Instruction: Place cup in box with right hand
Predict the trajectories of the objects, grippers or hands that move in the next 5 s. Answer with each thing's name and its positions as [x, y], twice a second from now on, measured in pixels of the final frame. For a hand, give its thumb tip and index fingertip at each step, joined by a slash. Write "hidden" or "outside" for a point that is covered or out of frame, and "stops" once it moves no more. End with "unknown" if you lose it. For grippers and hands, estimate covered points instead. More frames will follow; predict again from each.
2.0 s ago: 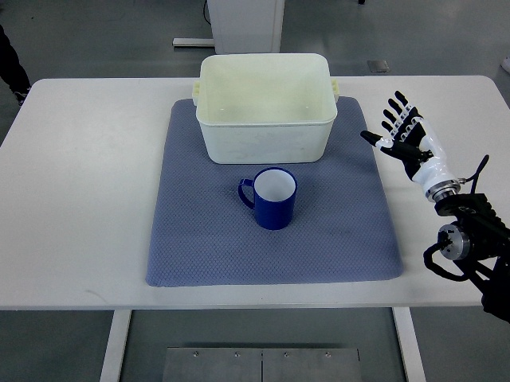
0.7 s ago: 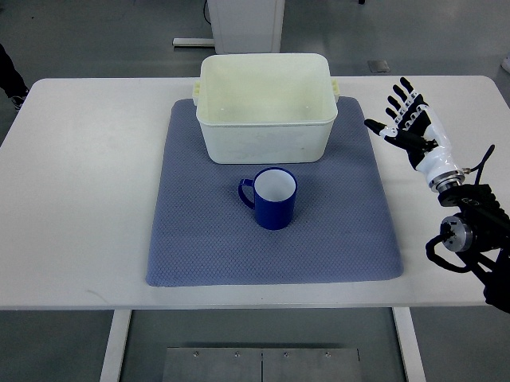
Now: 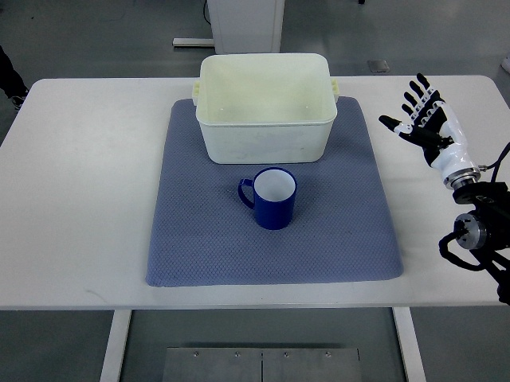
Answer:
blue mug: [272, 198] [272, 198] [272, 198] [272, 198] [272, 198] [272, 198] [272, 198] [271, 198] [269, 199] [273, 195] [307, 179]
black and white robot hand: [380, 118]/[418, 74] [373, 144]/[399, 92] [365, 170]/[379, 110] [344, 187]/[354, 123] [314, 198]/[325, 134] [284, 209]/[295, 144] [271, 210]/[285, 146] [260, 211]/[275, 147] [250, 212]/[266, 149] [257, 197]/[262, 160] [290, 183]/[294, 145]

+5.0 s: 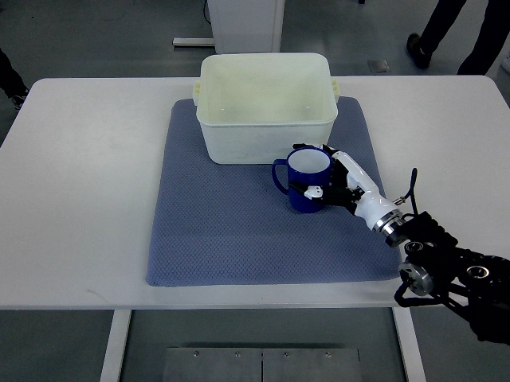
blue mug: [306, 180] [380, 146] [413, 85] [365, 68] [301, 63] [283, 73] [288, 79] [273, 93] [246, 111] stops
black and white robot hand: [289, 184]/[293, 146] [362, 150]/[366, 110] [393, 90]/[398, 46] [345, 74]/[350, 29] [282, 69]/[286, 25] [263, 78]/[269, 36] [267, 82]/[277, 38] [269, 86]/[288, 28] [291, 86]/[321, 23] [347, 82]/[382, 30] [368, 99]/[404, 58]

